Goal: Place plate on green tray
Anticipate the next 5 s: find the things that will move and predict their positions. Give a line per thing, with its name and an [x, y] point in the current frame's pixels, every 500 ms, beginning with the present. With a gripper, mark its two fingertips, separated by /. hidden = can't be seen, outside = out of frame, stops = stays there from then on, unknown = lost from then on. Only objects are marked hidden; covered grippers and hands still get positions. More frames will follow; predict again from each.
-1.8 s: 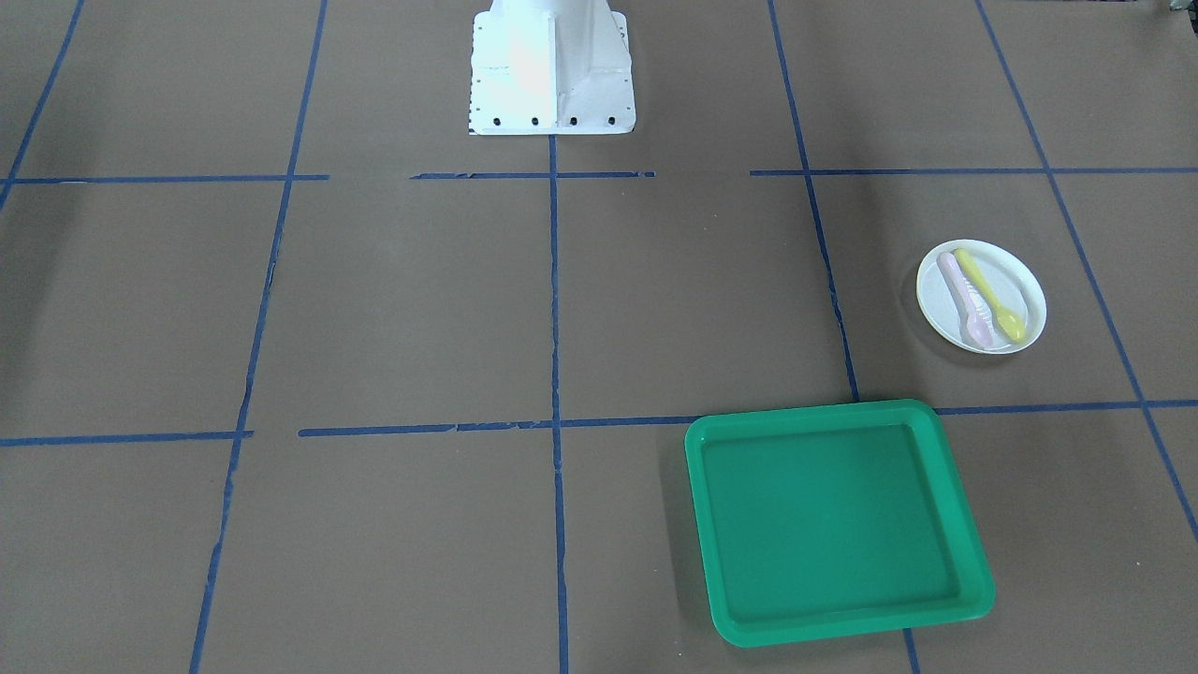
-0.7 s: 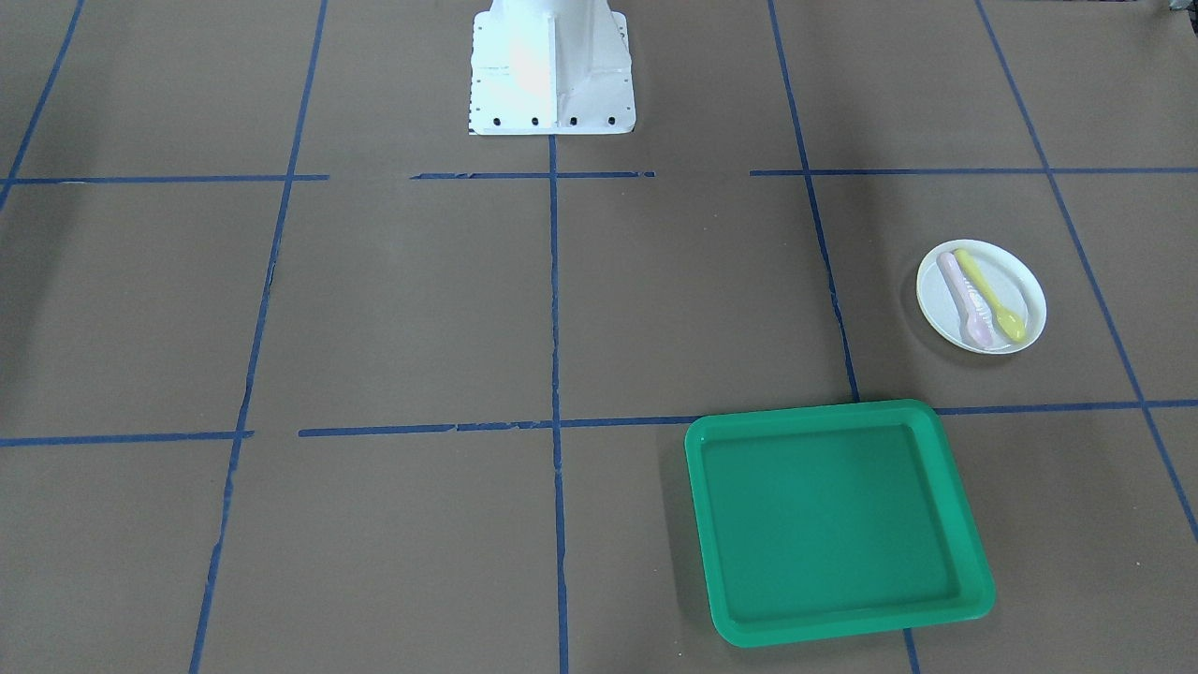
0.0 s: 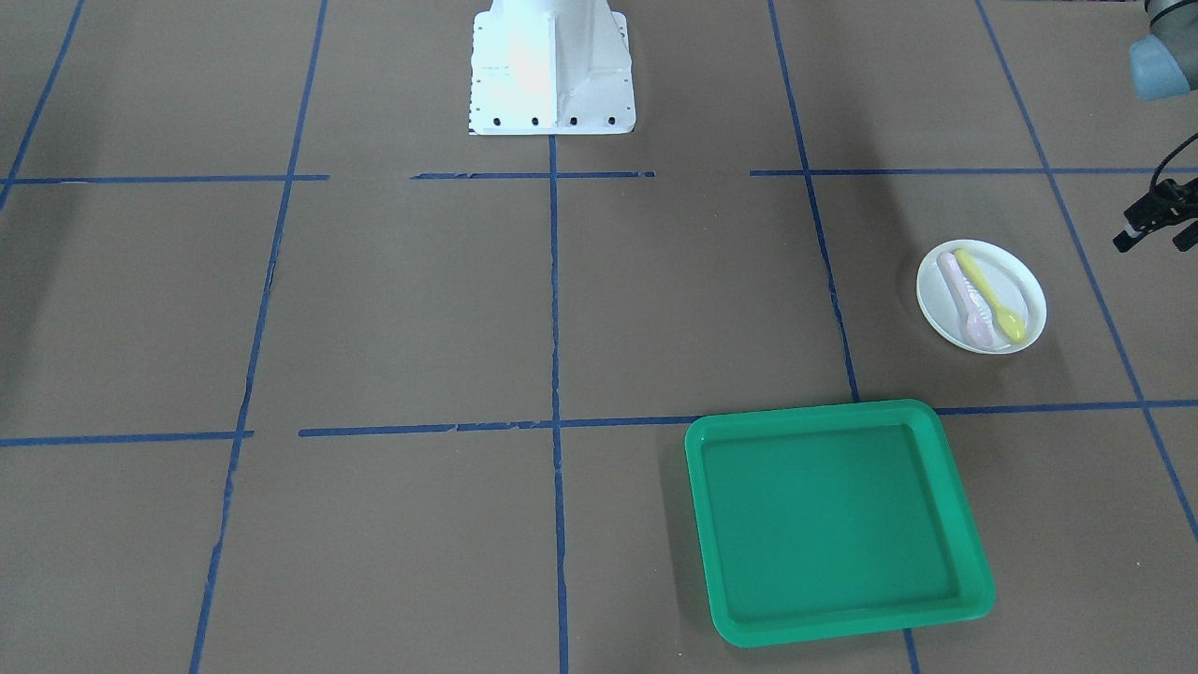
white plate with two spoons: [981, 296] [981, 296] [981, 296] [981, 296] [980, 296] [972, 289] [963, 282] [957, 272] [960, 248] [949, 296] [934, 362]
robot's left gripper: [1175, 247]/[1121, 247] [1104, 271]/[1055, 274] [1075, 290]/[1028, 293] [1059, 294]/[1018, 296] [1046, 293]/[1008, 294] [1032, 295]/[1016, 295] [1025, 290]/[1024, 290] [1017, 271]/[1016, 271] [1027, 246]/[1026, 245] [1030, 284]/[1029, 284] [1007, 383]/[1005, 383]

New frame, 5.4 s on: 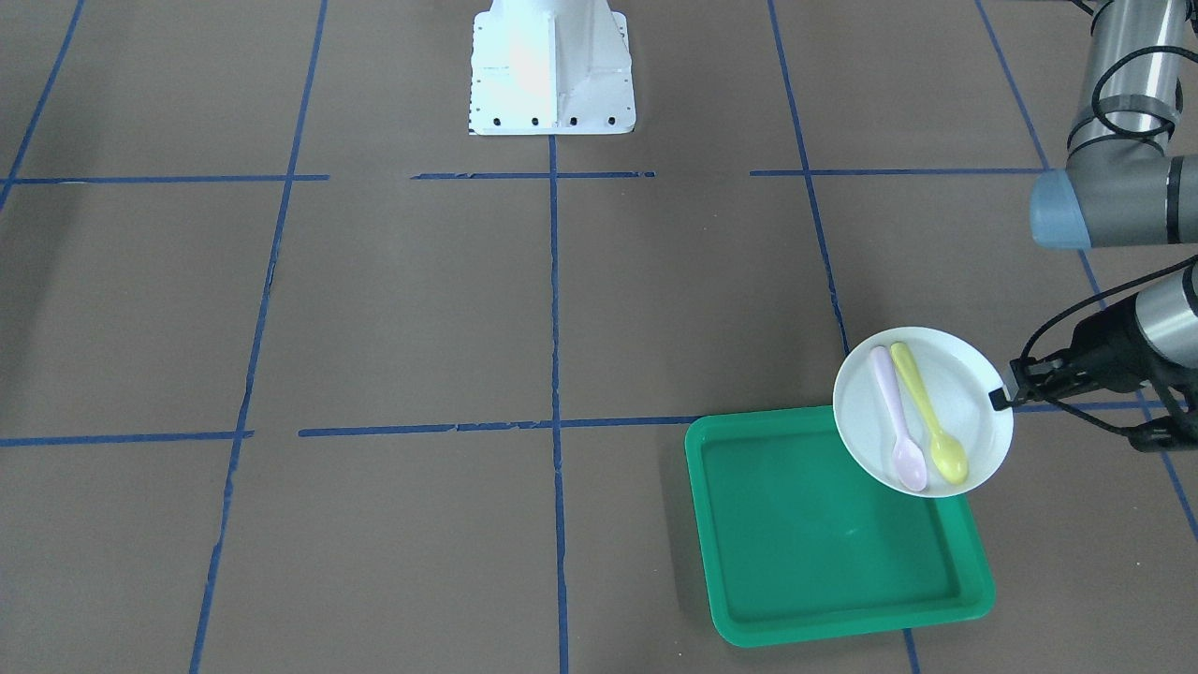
white plate with two spoons: [923, 412] [887, 445] [851, 478] [830, 498] [827, 502] stops
robot's left gripper: [989, 434]/[987, 434] [961, 462]/[960, 462] [907, 474]/[905, 475] [877, 473]/[875, 473] [884, 473]/[882, 473] [893, 477]/[892, 478] [918, 474]/[890, 483] [989, 460]/[943, 468] [1114, 417]/[1046, 407] outside/[1168, 355] outside

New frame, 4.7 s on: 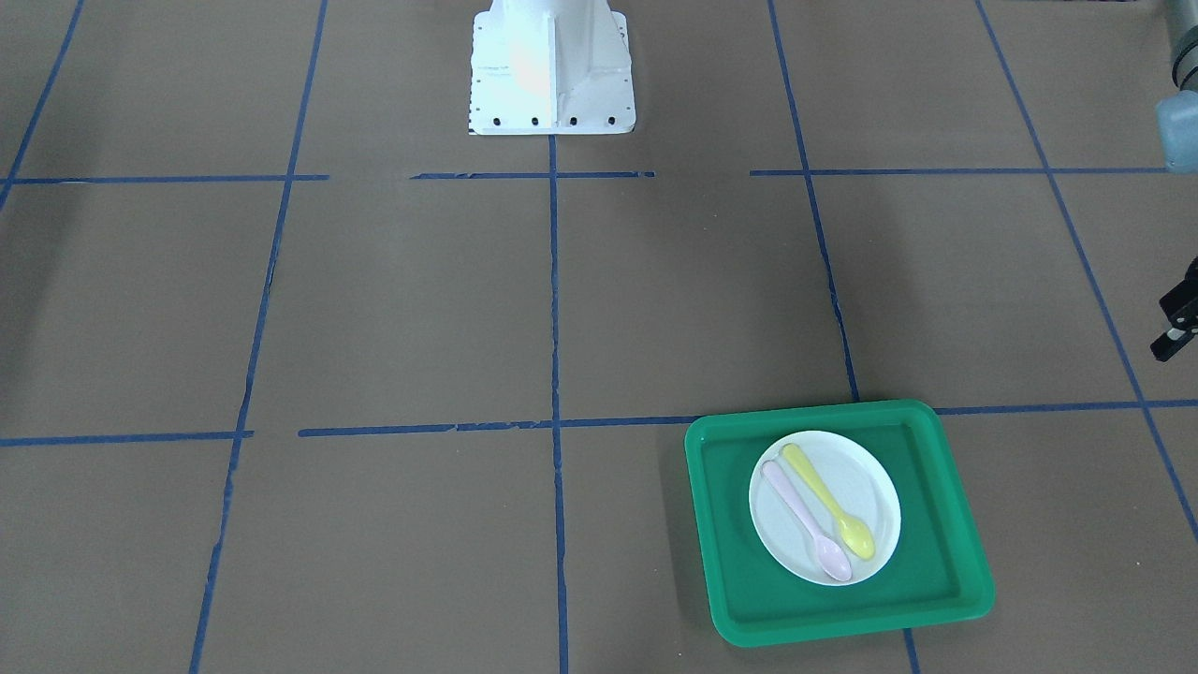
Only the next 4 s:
robot's left gripper: outside/[1182, 344] outside outside outside outside outside outside outside outside

